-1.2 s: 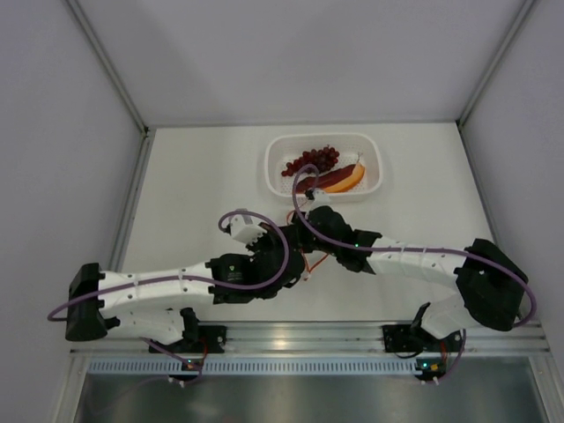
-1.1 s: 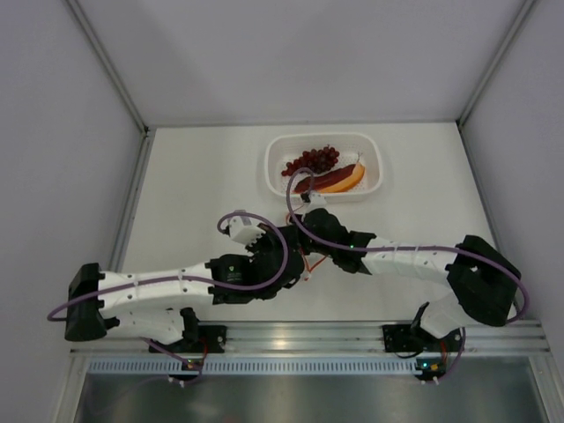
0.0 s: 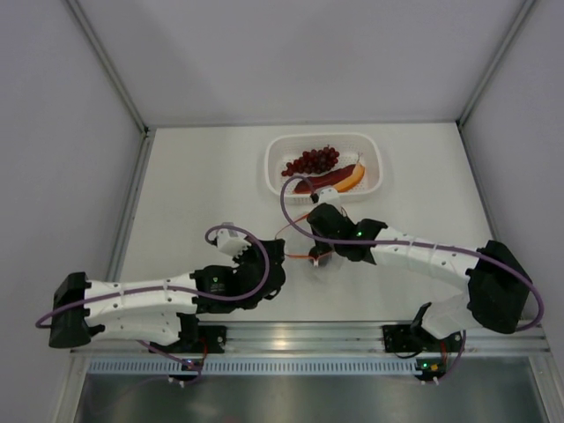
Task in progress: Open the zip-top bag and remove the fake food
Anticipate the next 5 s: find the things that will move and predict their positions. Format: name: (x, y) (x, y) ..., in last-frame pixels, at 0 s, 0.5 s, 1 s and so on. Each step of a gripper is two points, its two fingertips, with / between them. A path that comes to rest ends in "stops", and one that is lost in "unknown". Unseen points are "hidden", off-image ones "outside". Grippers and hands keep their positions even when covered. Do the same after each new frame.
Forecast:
clear zip-top bag with orange zipper: (314, 246) (315, 247) (316, 248) (316, 246) (316, 244) (316, 243) (315, 241) (310, 240) (292, 235) (260, 226) (233, 221)
dark round fake plum: (321, 256) (324, 257) (324, 257) (325, 256) (326, 254) (326, 253) (328, 249) hidden (316, 230) hidden hidden
robot's left gripper: (281, 240)/(281, 240) (282, 243)/(282, 243) (282, 245)/(282, 245) (283, 245)/(283, 245) (285, 245)/(285, 245) (285, 245)/(285, 245) (286, 238)/(286, 238) (286, 228)/(286, 228) (284, 226)/(284, 226) (238, 212)/(238, 212) (205, 205)/(205, 205)
robot's right gripper: (320, 240)/(332, 236) (314, 256)/(332, 249) (314, 261)/(334, 254) (315, 252)/(334, 247) (314, 246)/(333, 243) (315, 248)/(333, 245) (315, 244)/(333, 241) (299, 243)/(317, 235) (304, 240)/(322, 231) (335, 182)/(356, 179) (343, 168)/(361, 167)

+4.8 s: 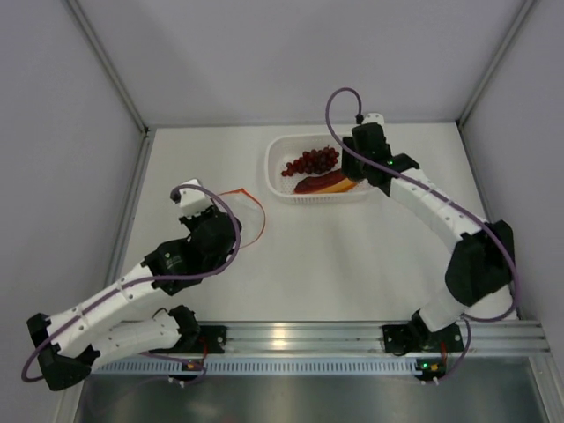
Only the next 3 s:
clear zip-top bag with orange zipper: (234, 220) (232, 222) (230, 226) (230, 232) (241, 237) stops
robot's left gripper: (212, 208)/(212, 208) (222, 211)/(222, 211) (243, 217)/(245, 217) (224, 215)/(256, 212) (191, 210)/(228, 205) (165, 215)/(203, 213) (155, 215)/(192, 208)
robot's right gripper: (347, 167)/(367, 166) (339, 165)/(366, 163) (354, 163)/(388, 164) (376, 191)/(410, 192) (402, 210)/(440, 211) (422, 217)/(464, 220) (420, 220)/(461, 223)

